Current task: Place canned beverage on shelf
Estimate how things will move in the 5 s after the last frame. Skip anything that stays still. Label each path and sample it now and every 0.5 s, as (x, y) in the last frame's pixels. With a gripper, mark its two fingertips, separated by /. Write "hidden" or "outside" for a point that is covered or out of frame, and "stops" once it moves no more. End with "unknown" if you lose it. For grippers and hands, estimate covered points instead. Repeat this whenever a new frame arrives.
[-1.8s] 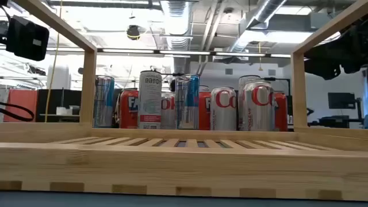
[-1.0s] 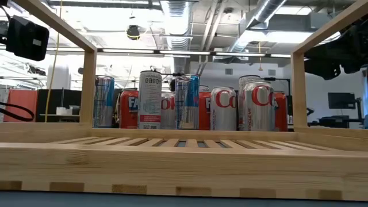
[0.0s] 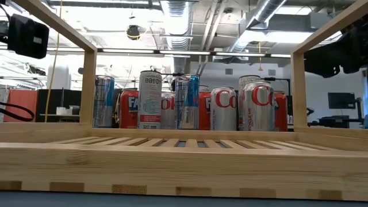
robot's left gripper: (4, 13)/outside (5, 5)/outside outside outside outside outside outside outside outside outside (80, 0)/outside
robot's right gripper: (300, 62)/(291, 68) (294, 61)/(290, 70) (286, 59)/(289, 76) (283, 61)/(288, 78) (284, 19)/(288, 36) (274, 7)/(286, 13) (273, 51)/(284, 53) (267, 76)/(277, 78) (267, 89)/(276, 90) (266, 101)/(275, 102) (270, 105)/(276, 104)

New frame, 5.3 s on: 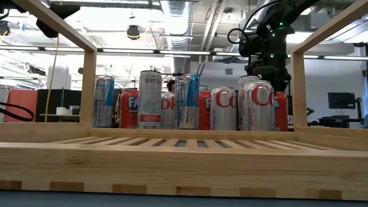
red strawberry Fanta can: (277, 113) (269, 87) (227, 39) (169, 17) (140, 29) (129, 47) (117, 58) (114, 75) (115, 81) (116, 93) (114, 95)
robot's left gripper: (80, 0)/outside (80, 0)/outside (80, 0)/outside (80, 3)/outside (79, 6)/outside (79, 10)/outside (79, 10)/outside (79, 12)/outside stops
robot's right gripper: (271, 104)/(276, 103) (260, 77)/(266, 76) (223, 24)/(229, 27) outside (146, 12)/(144, 18) (141, 28)/(128, 25) (128, 46)/(115, 41) (129, 59)/(115, 53) (124, 74)/(111, 68) (127, 77)/(114, 71) (125, 76)/(110, 68)

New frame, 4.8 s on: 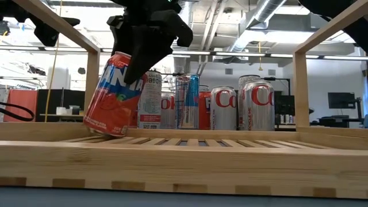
red strawberry Fanta can: (116, 95) (112, 95) (108, 98) stops
robot's right gripper: (126, 77)/(113, 70) (120, 72)/(105, 64) (111, 57)/(108, 55) (107, 44)/(119, 54) (105, 32)/(118, 39) (139, 23)/(148, 26) (125, 49)/(136, 52) (126, 70)/(137, 71) (124, 76)/(133, 76) (124, 78)/(133, 79) (138, 76)/(142, 73)

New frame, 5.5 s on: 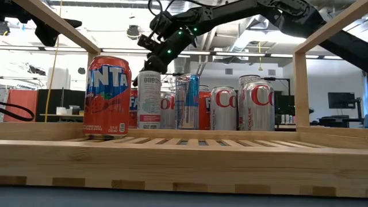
red strawberry Fanta can: (131, 110) (131, 110) (133, 110) (133, 110) (133, 110) (132, 110) (132, 110) (133, 110) (133, 110) (132, 110) (142, 86)
white slim beverage can: (149, 102) (135, 99) (124, 119) stops
robot's right gripper: (135, 82)/(137, 79) (133, 90)/(134, 87) (131, 89)/(132, 86) (127, 85)/(129, 83) (128, 86)/(131, 86) (128, 86)/(131, 86) (125, 93)/(129, 93) (128, 86)/(132, 84) (129, 87)/(134, 87) (127, 97)/(132, 96) (131, 95)/(138, 93)

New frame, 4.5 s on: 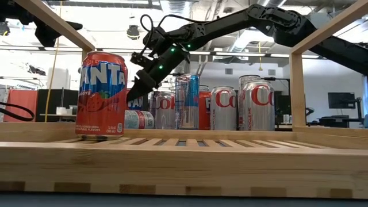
red strawberry Fanta can: (132, 110) (142, 86) (155, 57) (183, 9) (139, 6) (87, 23) (60, 44) (58, 53) (59, 58) (63, 70) (64, 79)
robot's right gripper: (127, 97)/(132, 96) (131, 95)/(138, 93) (154, 38)/(163, 42) outside outside/(155, 3) outside/(114, 23) (52, 17)/(97, 42) (56, 14)/(97, 33) (58, 17)/(97, 34) (55, 37)/(94, 50) (59, 45)/(97, 56)

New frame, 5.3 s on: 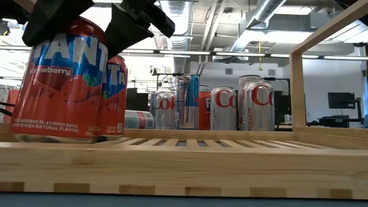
red strawberry Fanta can: (61, 81) (62, 75) (64, 74) (62, 79) (62, 79) (62, 79) (67, 82) (75, 85) stops
robot's right gripper: (51, 43)/(94, 57) (40, 35)/(93, 54) (41, 32)/(93, 52) (32, 25)/(96, 52) outside/(131, 2) outside (42, 16)/(42, 16) (54, 30)/(54, 30) outside (122, 51)/(122, 51) (112, 76)/(112, 76)

